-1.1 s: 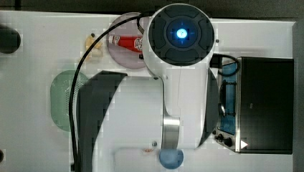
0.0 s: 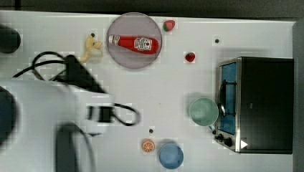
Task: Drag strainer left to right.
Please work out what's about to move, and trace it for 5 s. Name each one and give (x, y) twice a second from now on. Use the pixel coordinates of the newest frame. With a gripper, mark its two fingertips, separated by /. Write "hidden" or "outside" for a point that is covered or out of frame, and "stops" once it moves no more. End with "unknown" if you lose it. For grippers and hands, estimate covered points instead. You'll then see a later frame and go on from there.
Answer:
green oval strainer: (73, 101) (73, 101) (73, 101) (73, 101) (79, 102) (92, 102) (105, 102) (124, 102) (142, 101) (154, 102) (161, 103)
gripper: (98, 117)/(77, 90) (58, 126)/(51, 102) (62, 116)/(58, 94) (81, 120)/(80, 101) (94, 114)/(94, 95) (99, 110)/(100, 91) (120, 113)/(121, 94) (136, 111)/(138, 92) (157, 110)/(158, 92) (165, 112)/(166, 93) (176, 114)/(176, 95)

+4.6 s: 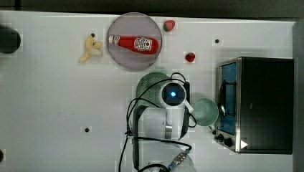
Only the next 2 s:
green oval strainer: (157, 102) (163, 104) stops
gripper: (170, 111)/(171, 93) (174, 115)/(172, 96) (167, 107)/(155, 86) (183, 110)/(161, 81) (191, 120)/(169, 91)

